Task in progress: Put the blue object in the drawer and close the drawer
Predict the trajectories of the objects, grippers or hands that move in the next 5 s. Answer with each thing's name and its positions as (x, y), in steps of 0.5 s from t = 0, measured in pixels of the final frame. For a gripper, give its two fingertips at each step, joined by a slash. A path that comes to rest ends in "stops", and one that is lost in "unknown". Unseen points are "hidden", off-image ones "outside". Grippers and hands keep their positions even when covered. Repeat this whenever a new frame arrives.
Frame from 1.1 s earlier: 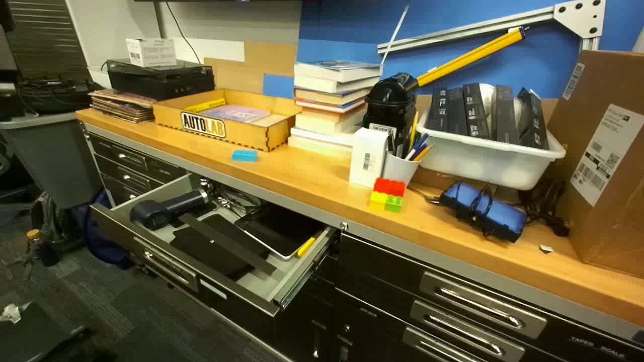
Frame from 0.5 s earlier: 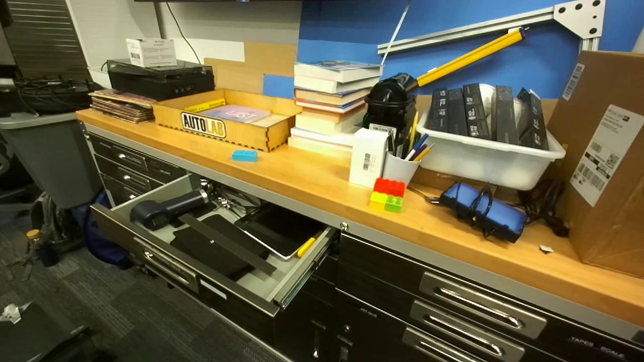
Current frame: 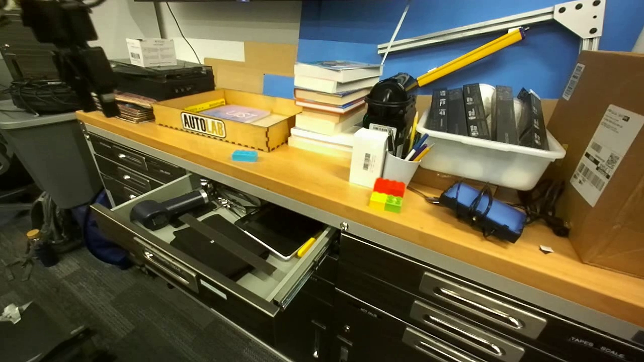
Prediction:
blue toy brick: (245, 156) (245, 156) (245, 156) (245, 156) (244, 155) (246, 155) (248, 156) (246, 155) (237, 160) (216, 186) (213, 223)
gripper: (114, 115)/(93, 111) (197, 134)/(173, 127) (241, 143)/(219, 135) (253, 152)/(233, 142) (256, 156)/(237, 147) (258, 157)/(241, 148) (262, 161)/(246, 151) (255, 161)/(243, 153) (247, 165)/(235, 157) (222, 193)/(213, 183) (216, 232)/(212, 216)

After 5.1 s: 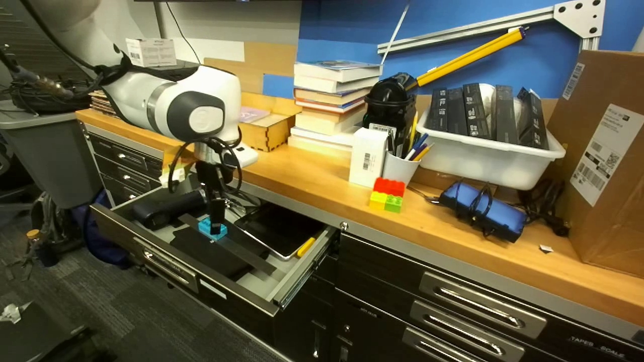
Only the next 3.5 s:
blue toy brick: (212, 228) (212, 228) (212, 228) (212, 228) (227, 218) (242, 207) hidden hidden
black drawer with metal handle: (216, 241) (216, 241) (216, 241) (216, 241) (229, 234) (242, 226) (257, 218) (262, 215)
gripper: (216, 233)/(212, 216) (191, 246)/(189, 225) (145, 277)/(149, 250) (142, 281)/(145, 265) (165, 261)/(165, 260) (199, 238)/(199, 238) (219, 215)/(218, 214) (226, 208)/(225, 208)

